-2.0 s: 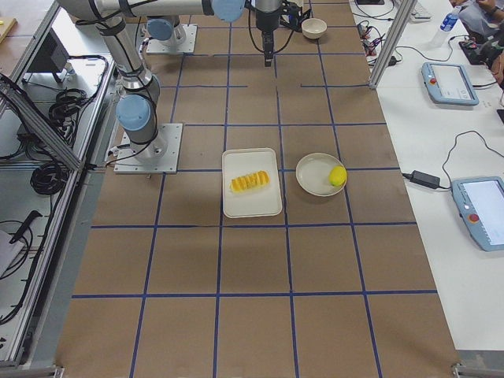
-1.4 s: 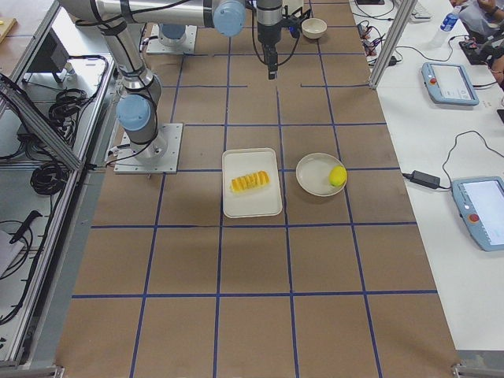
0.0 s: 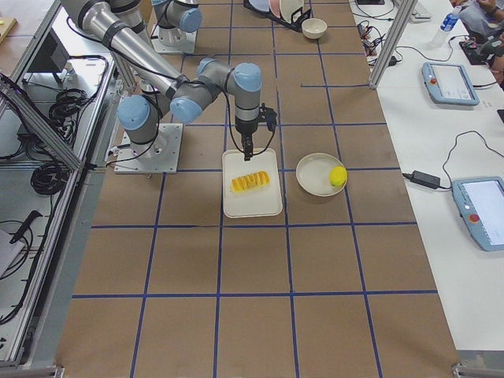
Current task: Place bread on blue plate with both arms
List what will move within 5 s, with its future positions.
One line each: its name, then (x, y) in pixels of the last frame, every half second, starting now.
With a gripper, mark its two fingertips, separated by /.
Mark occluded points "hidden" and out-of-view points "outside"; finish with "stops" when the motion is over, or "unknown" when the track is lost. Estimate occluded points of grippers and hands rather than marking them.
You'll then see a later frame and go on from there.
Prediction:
ridged yellow bread: (250, 181) (250, 181) (250, 181) (250, 181) (251, 180) (252, 179) (249, 168) (244, 149) (235, 125) (229, 104) (234, 90)
blue plate: (260, 2) (260, 2) (260, 2) (260, 2) hidden hidden hidden hidden hidden (267, 7) (272, 32)
left gripper: (247, 161)/(249, 153) (250, 170)/(250, 160) (252, 179)/(252, 168) (254, 188)/(254, 176) (255, 185)/(254, 175) (255, 182)/(254, 174) (252, 171)/(251, 163) (246, 152)/(245, 144) (237, 128)/(236, 121) (231, 106)/(230, 99) (235, 92)/(234, 85)

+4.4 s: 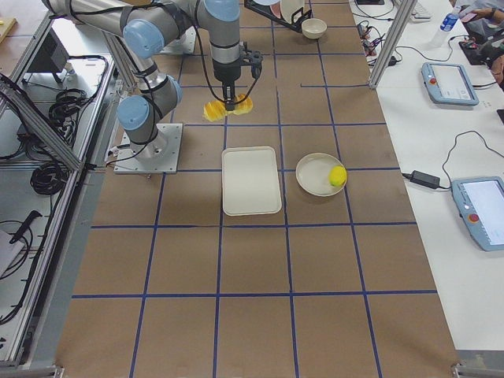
ridged yellow bread: (228, 108) (232, 93) (236, 79) (241, 67) (249, 64) (256, 60) (268, 63) (271, 65) (273, 67) (275, 72) (276, 77)
blue plate: (265, 0) (270, 25) (275, 50) (279, 70) (278, 75) (277, 80) stops
left gripper: (230, 110)/(229, 103) (234, 96)/(233, 89) (237, 82)/(237, 75) (242, 71)/(242, 64) (251, 66)/(250, 60) (259, 62)/(258, 57) (271, 65)/(271, 60) (273, 67)/(273, 62) (275, 69)/(275, 64) (277, 74)/(276, 69) (279, 79)/(278, 73)

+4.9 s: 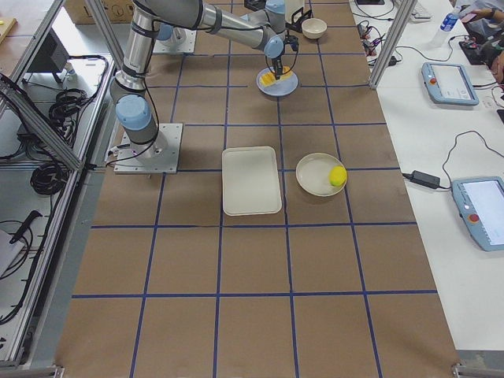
left gripper: (279, 79)/(277, 73) (280, 79)/(279, 73) (282, 79)/(281, 72) (287, 76)/(286, 69) (291, 73)/(291, 66) (293, 71)/(294, 64) (280, 68)/(281, 61) (267, 65)/(267, 58) (266, 63)/(266, 57) (272, 63)/(272, 57) (272, 63)/(272, 57)

